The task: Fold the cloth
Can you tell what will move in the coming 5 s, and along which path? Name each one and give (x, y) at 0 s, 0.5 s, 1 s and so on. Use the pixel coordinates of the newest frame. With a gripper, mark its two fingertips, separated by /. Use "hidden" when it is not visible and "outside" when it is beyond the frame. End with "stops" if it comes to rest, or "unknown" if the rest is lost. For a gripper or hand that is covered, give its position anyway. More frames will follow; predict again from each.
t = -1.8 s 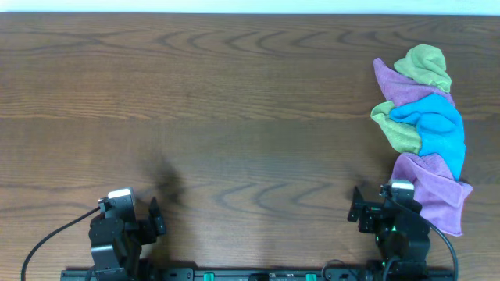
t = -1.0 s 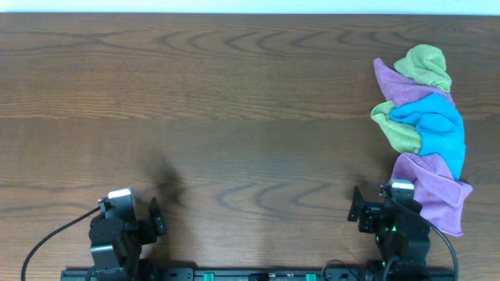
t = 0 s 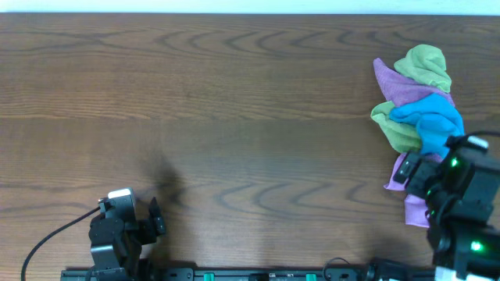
purple cloth: (430, 192) (430, 192) (430, 192) (430, 192) (430, 192) (430, 192) (429, 192) (417, 174) (373, 152) (302, 147) (268, 130)
robot's right gripper: (410, 155)/(456, 174) (425, 152)/(468, 179) (415, 158)/(458, 178) (441, 156)/(483, 181) (450, 164)/(482, 195) (433, 169)/(459, 197) (436, 175)/(443, 182) (442, 154)/(442, 154) (388, 146)/(388, 146) (315, 146)/(315, 146) (271, 116)/(271, 116)

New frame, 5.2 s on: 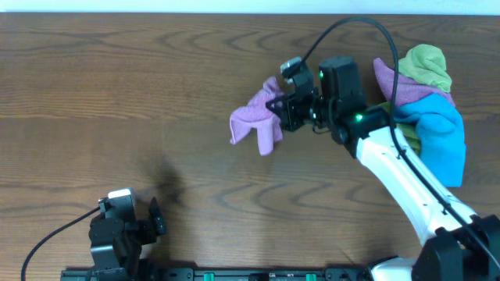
purple cloth: (259, 117) (272, 126) (277, 127) (279, 127) (279, 127) (279, 127) (278, 129) (282, 132) (289, 140) (292, 143) (292, 143)
robot's left gripper: (115, 207)/(154, 200) (115, 207)/(154, 200) (115, 207)/(154, 200) (115, 207)/(154, 200) (115, 207)/(154, 200) (115, 207)/(154, 200) (115, 207)/(154, 200) (115, 207)/(154, 200) (115, 207)/(154, 200) (134, 199)/(171, 196) (155, 169)/(189, 164)
robot's right gripper: (268, 103)/(268, 103) (300, 131)/(318, 128) (320, 124)/(341, 126) (328, 131)/(343, 137) (319, 133)/(332, 139) (315, 130)/(326, 136) (315, 135)/(315, 135) (325, 136)/(325, 136) (332, 160)/(332, 160) (337, 160)/(337, 160) (337, 158)/(337, 158)

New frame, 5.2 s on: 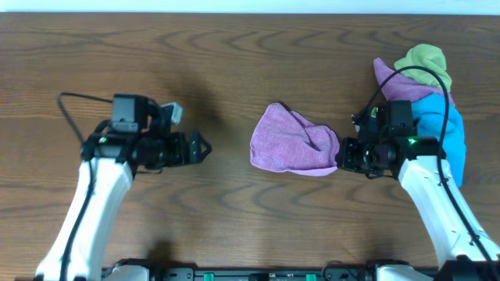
purple cloth: (292, 143) (292, 143) (292, 143) (293, 142) (295, 142) (295, 140) (287, 117) (276, 97) (272, 104) (270, 136) (270, 160)
robot's left gripper: (182, 152)/(211, 147) (208, 149)/(229, 130) (234, 153)/(255, 135) (244, 158)/(267, 140) (261, 164)/(273, 156) (263, 156)/(264, 156) (245, 79)/(246, 78) (234, 60)/(234, 59) (228, 94)/(228, 93) (217, 150)/(217, 149) (223, 198)/(224, 198)
robot's right gripper: (337, 158)/(337, 158) (337, 156)/(337, 156) (337, 156)/(337, 156) (337, 156)/(337, 156) (337, 156)/(337, 156) (335, 155)/(335, 155) (337, 112)/(337, 112) (337, 71)/(337, 71) (329, 106)/(329, 106) (324, 150)/(324, 150) (322, 184)/(322, 184)

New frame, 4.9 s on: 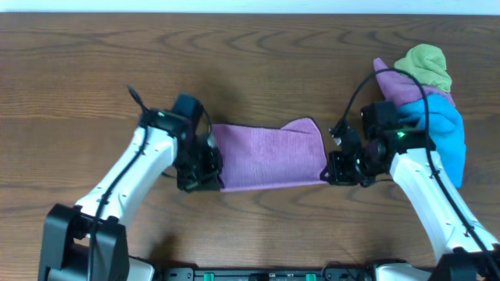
purple cloth: (270, 156) (270, 174) (273, 182) (275, 185) (274, 178) (272, 173) (269, 176) (269, 193) (269, 182) (270, 172) (270, 168)
robot's left gripper: (222, 189)/(223, 188) (220, 216)/(221, 216) (227, 230)/(228, 229) (228, 237)/(228, 237) (232, 226)/(233, 226) (228, 190)/(228, 190) (216, 219)/(217, 218) (216, 243)/(217, 243) (215, 203)/(216, 202) (219, 168)/(220, 168) (217, 163)/(218, 163)
robot's right gripper: (322, 177)/(322, 177) (325, 202)/(325, 202) (331, 209)/(331, 209) (331, 210)/(331, 210) (332, 198)/(332, 198) (323, 156)/(323, 156) (327, 199)/(327, 199) (330, 218)/(330, 218) (322, 171)/(322, 171) (317, 140)/(317, 140) (315, 137)/(315, 137)

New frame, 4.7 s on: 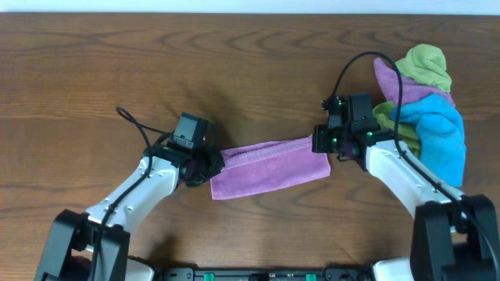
purple cloth: (270, 168) (270, 168) (269, 169) (269, 169) (269, 169) (269, 169) (268, 167) (267, 165) (266, 163) (251, 165) (244, 167)
robot's left gripper: (219, 167)/(219, 166) (215, 165)/(217, 163) (207, 171)/(214, 167) (211, 160)/(217, 156) (223, 161)/(223, 161) (223, 166)/(223, 166) stops
robot's right gripper: (315, 136)/(315, 136) (311, 141)/(323, 141) (316, 160)/(329, 160) (316, 140)/(338, 140) (308, 138)/(334, 139) (299, 149)/(324, 151) (299, 154)/(322, 156) (303, 151)/(310, 152) (303, 140)/(303, 140) (271, 139)/(271, 139) (243, 147)/(243, 147)

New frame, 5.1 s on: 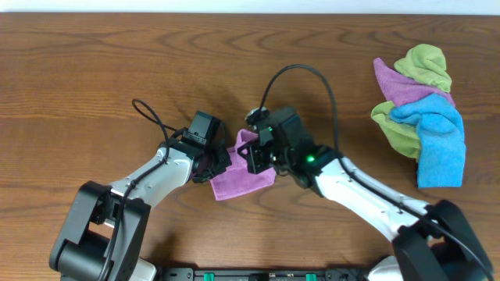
purple cloth: (243, 168) (237, 169) (231, 169) (227, 171) stops
robot's left gripper: (223, 166)/(223, 166) (219, 168)/(220, 168) (196, 157)/(197, 156) (190, 156)/(191, 156) (188, 156)/(188, 156) (186, 160)/(186, 159) (185, 164)/(186, 163) (185, 164)/(185, 164) (183, 164)/(183, 163) (176, 163)/(179, 161) (168, 167)/(183, 157)
robot's right gripper: (239, 151)/(239, 151) (228, 159)/(228, 159) (221, 167)/(221, 167) (201, 165)/(218, 153) (197, 173)/(217, 158) (228, 158)/(245, 147) (226, 165)/(237, 155) (226, 162)/(233, 155) (219, 175)/(219, 174) (202, 211)/(207, 201) (201, 196)/(217, 175)

